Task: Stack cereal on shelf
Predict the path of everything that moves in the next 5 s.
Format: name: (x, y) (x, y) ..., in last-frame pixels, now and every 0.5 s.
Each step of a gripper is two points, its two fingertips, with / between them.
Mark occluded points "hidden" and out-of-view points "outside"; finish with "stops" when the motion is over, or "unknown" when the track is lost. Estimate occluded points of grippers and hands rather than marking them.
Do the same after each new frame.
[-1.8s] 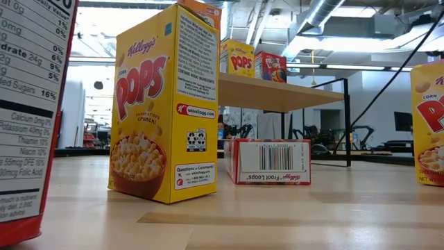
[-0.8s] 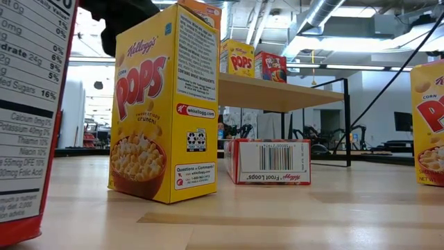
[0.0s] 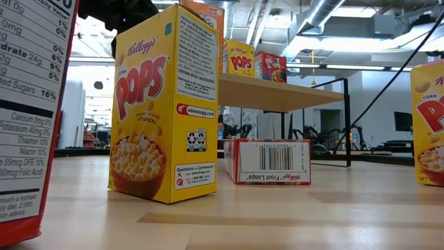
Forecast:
yellow Corn Pops box: (441, 124) (441, 124) (441, 124) (441, 124) (441, 124) (441, 124) (441, 124) (441, 124) (441, 124) (441, 124) (429, 112)
robot's left gripper: (179, 35)/(179, 35) (177, 30)/(177, 30) (176, 33)/(176, 33) (175, 34)/(175, 34) (176, 35)/(176, 35) (178, 39)/(178, 39) (181, 42)/(181, 42) (168, 24)/(168, 24) (159, 19)/(159, 19) (157, 17)/(157, 17) (156, 17)/(156, 17)
robot's right gripper: outside outside outside (227, 25)/(227, 26) (233, 14)/(233, 15) outside (336, 3)/(336, 5) outside outside outside outside

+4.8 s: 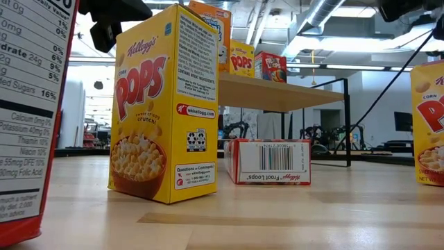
yellow Corn Pops box: (441, 124) (411, 94) (380, 64) (349, 43) (316, 37) (283, 32) (268, 33) (264, 39) (262, 45) (266, 50) (267, 51)
robot's left gripper: (156, 16)/(156, 16) (155, 18)/(155, 18) (155, 18)/(155, 18) (155, 18)/(155, 18) (155, 19)/(155, 19) (155, 19)/(155, 19) (156, 23)/(156, 23) (156, 27)/(156, 27) stops
robot's right gripper: outside outside (408, 32)/(405, 46) outside/(348, 5) (313, 6)/(310, 15) (284, 4)/(279, 7) (278, 23)/(270, 23) (275, 23)/(267, 23) (277, 23)/(265, 23) (273, 23)/(262, 22) outside

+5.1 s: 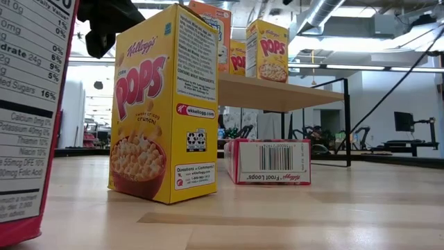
yellow Corn Pops box: (267, 51) (264, 52) (258, 53) (250, 53) stops
robot's left gripper: (155, 29)/(155, 29) (155, 30)/(155, 30) (153, 34)/(153, 34) (151, 39)/(151, 39) stops
robot's right gripper: (286, 0)/(286, 1) (282, 30)/(282, 30) (270, 54)/(270, 55) (261, 61)/(262, 62) (266, 58)/(266, 58) (266, 59)/(266, 59) outside (223, 0)/(223, 0) (225, 14)/(225, 14) (232, 22)/(232, 22) (236, 28)/(236, 28)

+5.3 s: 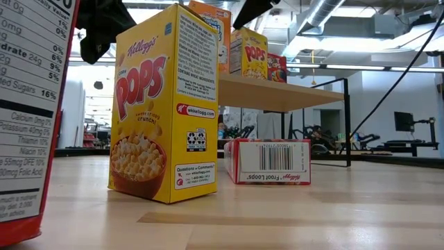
robot's left gripper: (152, 41)/(152, 41) (152, 41)/(152, 41) (152, 42)/(152, 42) (152, 43)/(152, 43) (151, 43)/(151, 43) (151, 45)/(151, 45) (149, 37)/(149, 37) (149, 22)/(149, 22) stops
robot's right gripper: (236, 28)/(236, 28) (234, 26)/(234, 26) (277, 7)/(277, 7) (277, 42)/(277, 42) (268, 54)/(268, 53) (268, 52)/(268, 52) (282, 7)/(281, 8) (288, 30)/(288, 31) (274, 112)/(274, 112) (285, 121)/(285, 121) (306, 155)/(306, 155)

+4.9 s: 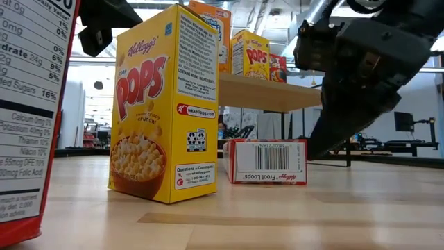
red Froot Loops box: (265, 161) (265, 161) (265, 161) (264, 161) (267, 157) (271, 151) (275, 147) (282, 146) (282, 146) (284, 146) (278, 146)
robot's left gripper: (147, 24)/(147, 24) (147, 24)/(147, 24) (147, 26)/(147, 26) (147, 28)/(147, 28) (145, 31)/(145, 31) (145, 31)/(145, 31) (145, 31)/(145, 31) (145, 31)/(145, 31) (143, 35)/(143, 35) (144, 38)/(144, 38) (144, 39)/(144, 39)
robot's right gripper: (305, 154)/(305, 154) (293, 120)/(293, 120) (289, 128)/(289, 128) (287, 129)/(287, 129) (283, 129)/(283, 130) (290, 138)/(290, 139) (307, 151)/(307, 151) (349, 132)/(347, 135) (305, 76)/(301, 82) (297, 121)/(296, 121) (300, 117)/(299, 118)

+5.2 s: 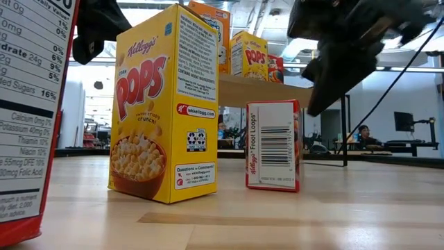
red Froot Loops box: (274, 146) (274, 146) (274, 146) (280, 146) (287, 145) (293, 145) (293, 145) (293, 145) (291, 145) (300, 144) (307, 73)
robot's left gripper: (144, 39)/(144, 39) (144, 39)/(144, 39) (143, 43)/(145, 35) (139, 51)/(142, 40) (140, 55)/(143, 45) stops
robot's right gripper: (312, 113)/(310, 114) (312, 78)/(298, 84) (314, 76)/(273, 76) (313, 131)/(268, 122) (335, 121)/(292, 121) (385, 90)/(349, 106) (366, 127)/(332, 131) (358, 145)/(319, 142) (340, 138)/(307, 137) (342, 136)/(321, 137) (344, 69)/(326, 74)

